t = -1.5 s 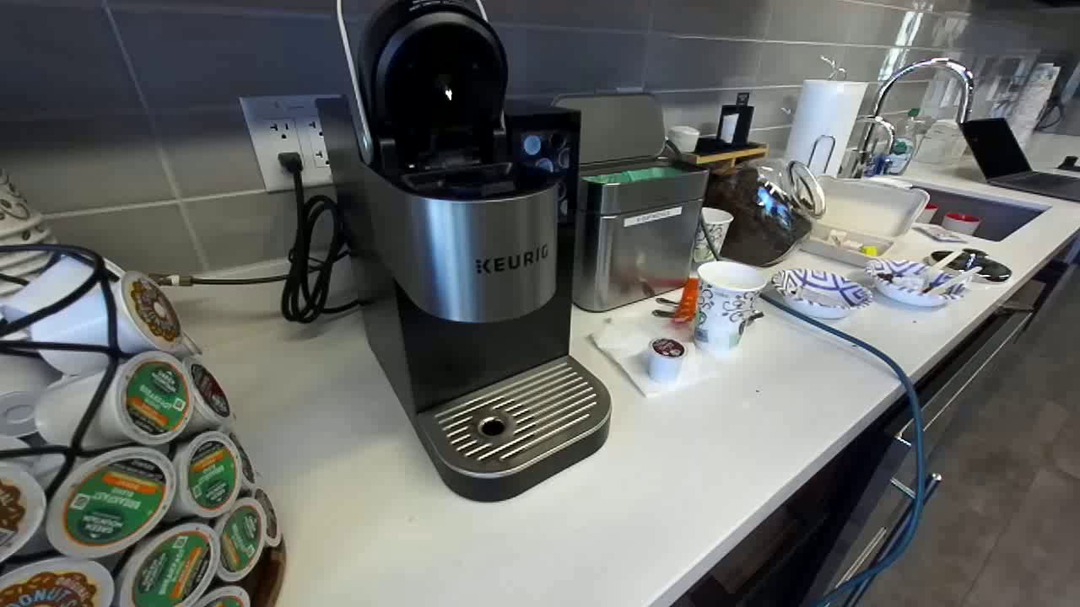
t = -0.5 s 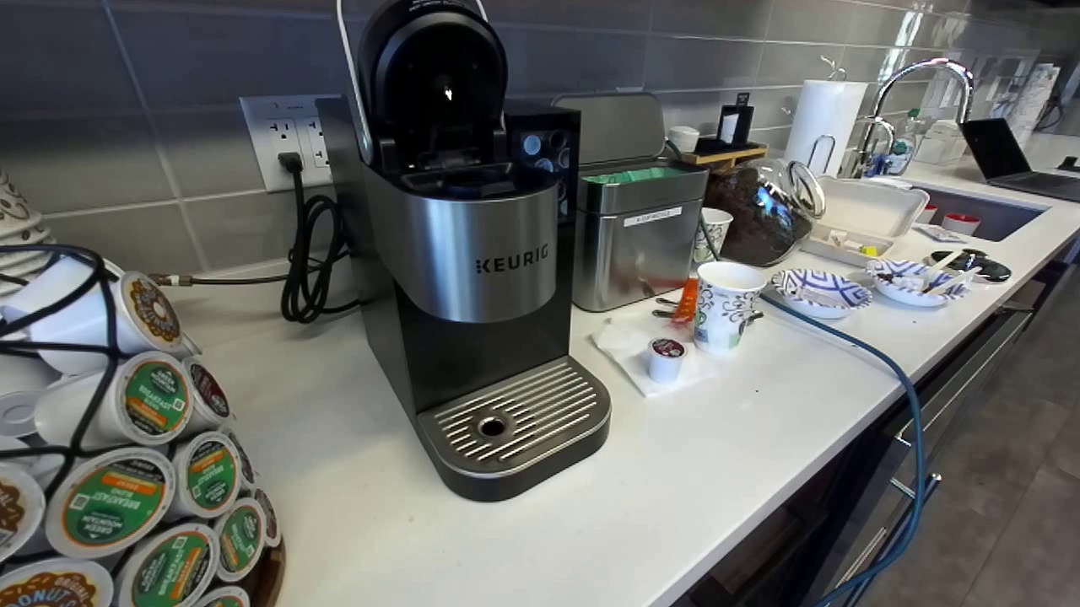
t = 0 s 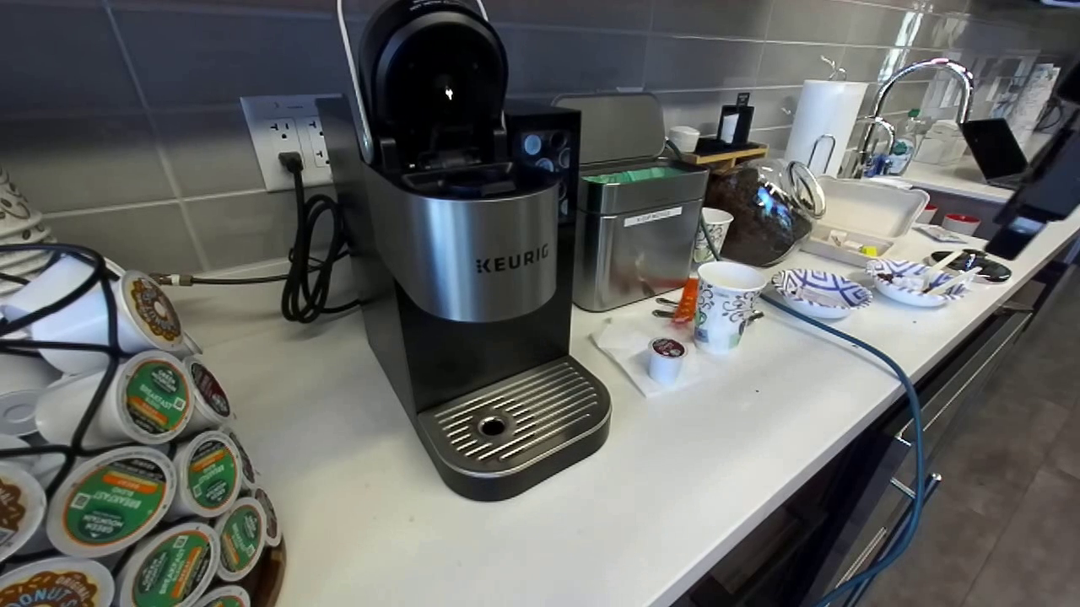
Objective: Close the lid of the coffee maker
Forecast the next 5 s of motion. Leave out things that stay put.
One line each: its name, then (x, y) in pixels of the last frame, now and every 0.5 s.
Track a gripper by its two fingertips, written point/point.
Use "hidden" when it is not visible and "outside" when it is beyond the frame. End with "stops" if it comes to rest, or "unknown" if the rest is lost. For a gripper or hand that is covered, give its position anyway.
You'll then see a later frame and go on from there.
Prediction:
black robot gripper: (1006, 246)/(996, 255) (889, 196)/(871, 202) (772, 146)/(746, 150) (678, 106)/(646, 108) outside (540, 24)/(533, 0) (515, 12)/(503, 0) (488, 29)/(471, 0) (479, 27)/(459, 0) (502, 37)/(477, 0) (511, 34)/(489, 0)

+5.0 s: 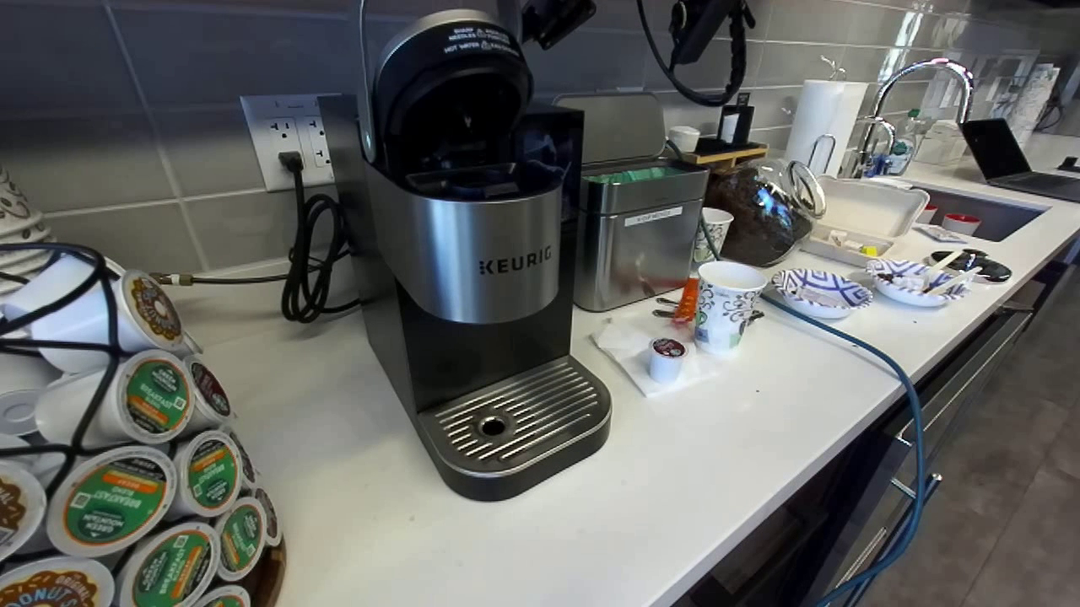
black robot gripper: (511, 34)/(489, 0) (510, 23)/(489, 0) (509, 13)/(489, 0) (507, 6)/(488, 0) (501, 13)/(479, 0) outside outside (477, 11)/(455, 0) (475, 21)/(450, 0) (484, 16)/(456, 0) (496, 6)/(465, 0)

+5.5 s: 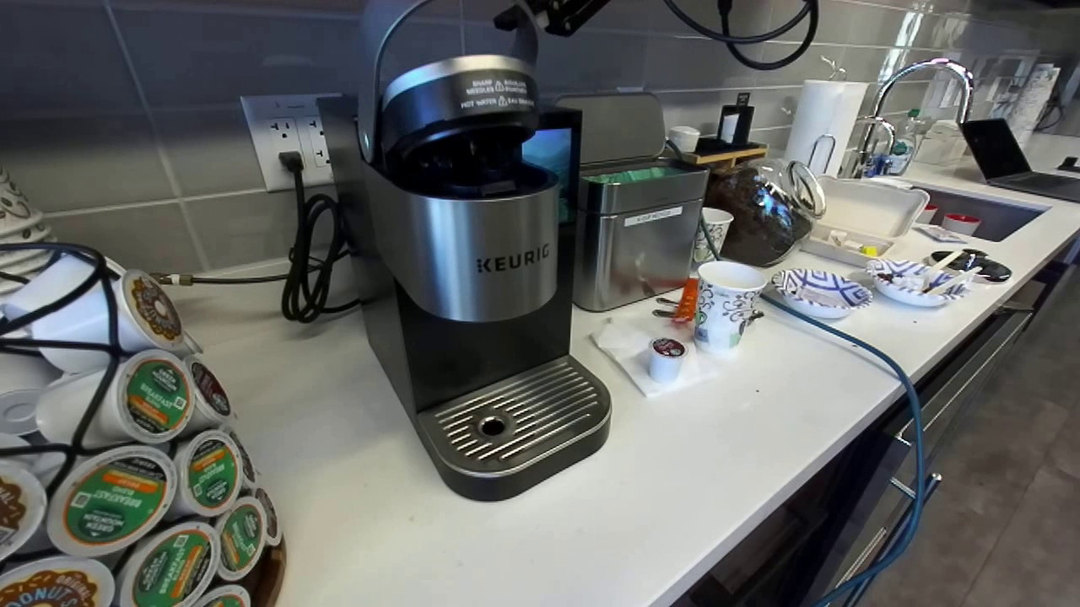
silver and black coffee maker lid: (454, 84) (454, 86) (434, 74) (430, 72) (430, 72) (438, 76) (447, 80) (452, 84) (456, 89) (458, 94) (464, 99)
black robot gripper: (498, 22)/(472, 0) (565, 80)/(512, 3) (572, 72)/(520, 0) (517, 18)/(484, 0) (492, 27)/(462, 0) (498, 17)/(464, 0) (509, 4)/(471, 0) (525, 50)/(475, 21) (543, 118)/(479, 49) (561, 160)/(484, 71) (589, 177)/(508, 93)

